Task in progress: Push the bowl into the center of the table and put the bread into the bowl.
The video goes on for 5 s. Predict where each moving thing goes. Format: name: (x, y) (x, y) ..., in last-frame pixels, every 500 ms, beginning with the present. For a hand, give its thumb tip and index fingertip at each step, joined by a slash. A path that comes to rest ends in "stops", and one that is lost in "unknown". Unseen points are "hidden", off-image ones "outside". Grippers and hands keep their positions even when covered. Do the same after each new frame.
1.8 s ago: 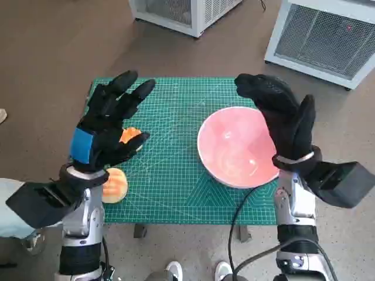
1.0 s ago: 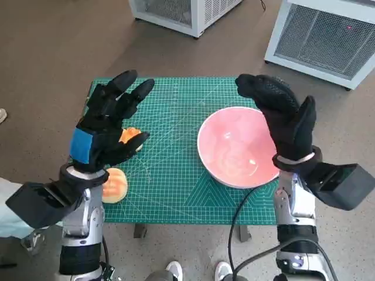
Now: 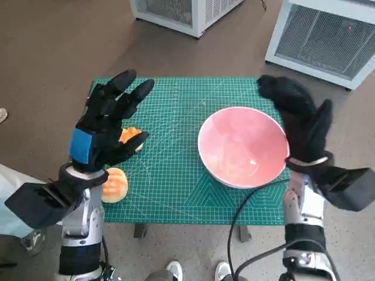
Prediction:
pink bowl: (243, 147) (243, 147) (243, 147) (241, 146) (232, 145) (218, 146) (201, 146) (191, 146) stops
hand on the left: (147, 134)/(152, 81) (146, 134)/(151, 81) (145, 133)/(151, 80) (144, 134)/(149, 81) (140, 138)/(144, 84) (132, 143)/(134, 89) (124, 148)/(125, 93) (120, 149)/(119, 96) (121, 150)/(120, 96) (126, 149)/(125, 95) (127, 142)/(128, 88)
hand on the right: (329, 101)/(261, 78) (350, 105)/(294, 83) (354, 108)/(312, 89) (333, 107)/(302, 95) (313, 104)/(283, 96) (294, 102)/(265, 96) (278, 97)/(249, 92) (269, 91)/(240, 86) (273, 82)/(243, 77) (282, 72)/(248, 61) (290, 79)/(233, 65)

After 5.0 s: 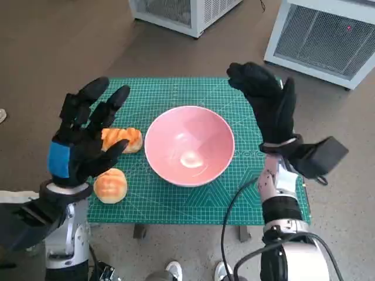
long ridged bread: (120, 140) (120, 140) (120, 140) (120, 140) (120, 140) (120, 140) (120, 140) (120, 140) (120, 140) (117, 133) (124, 120)
hand on the left: (127, 142)/(128, 88) (135, 136)/(139, 80) (124, 134)/(123, 74) (115, 133)/(112, 71) (116, 138)/(119, 86) (119, 142)/(126, 98) (122, 146)/(134, 111) (125, 150)/(139, 122) (126, 151)/(139, 128) (123, 143)/(135, 124) (128, 132)/(142, 107)
hand on the right: (290, 79)/(233, 65) (294, 97)/(227, 81) (294, 98)/(227, 82) (295, 99)/(227, 82) (299, 100)/(228, 81) (299, 101)/(228, 82) (300, 101)/(228, 82) (300, 102)/(228, 83) stops

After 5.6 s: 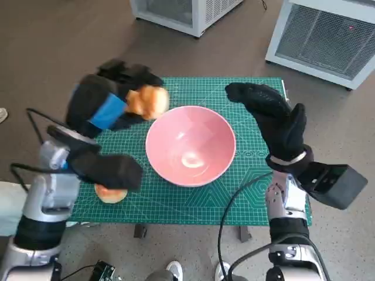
long ridged bread: (142, 102) (171, 126) (189, 143) (191, 148) (192, 154) stops
hand on the left: (143, 118)/(161, 83) (169, 140)/(192, 110) (181, 156)/(208, 125) (172, 164)/(201, 120) (163, 171)/(194, 116) (124, 175)/(145, 110) (99, 188)/(112, 124) (106, 196)/(120, 140) (110, 197)/(129, 149) (114, 198)/(130, 159) (115, 197)/(127, 165)
hand on the right: (300, 105)/(229, 86) (301, 106)/(229, 87) (301, 107)/(229, 88) (301, 108)/(230, 90) (301, 110)/(231, 91) (299, 108)/(229, 91) (294, 109)/(225, 94) stops

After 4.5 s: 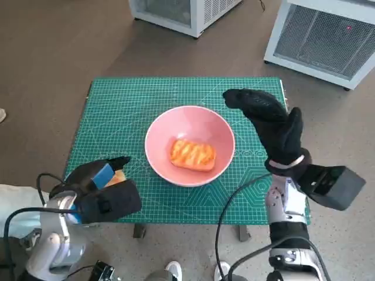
round bread bun: (111, 186) (111, 186) (110, 184) (109, 176) (115, 151) (137, 127) (171, 123) (179, 132) (187, 138) (192, 137) (196, 133)
hand on the left: (114, 198)/(130, 159) (115, 197)/(127, 165) (114, 196)/(127, 173) (113, 189)/(127, 166) (117, 165)/(134, 137) (139, 143)/(156, 112) (169, 138)/(192, 111) (178, 145)/(200, 120) (186, 151)/(208, 124) (188, 150)/(210, 106) (185, 143)/(199, 81)
hand on the right: (296, 108)/(226, 93) (296, 109)/(226, 93) (296, 109)/(226, 94) (296, 109)/(225, 94) (296, 109)/(225, 94) (297, 109)/(227, 93) (299, 109)/(228, 92) (302, 110)/(230, 92) (305, 110)/(233, 92) (308, 109)/(236, 90) (312, 103)/(237, 84)

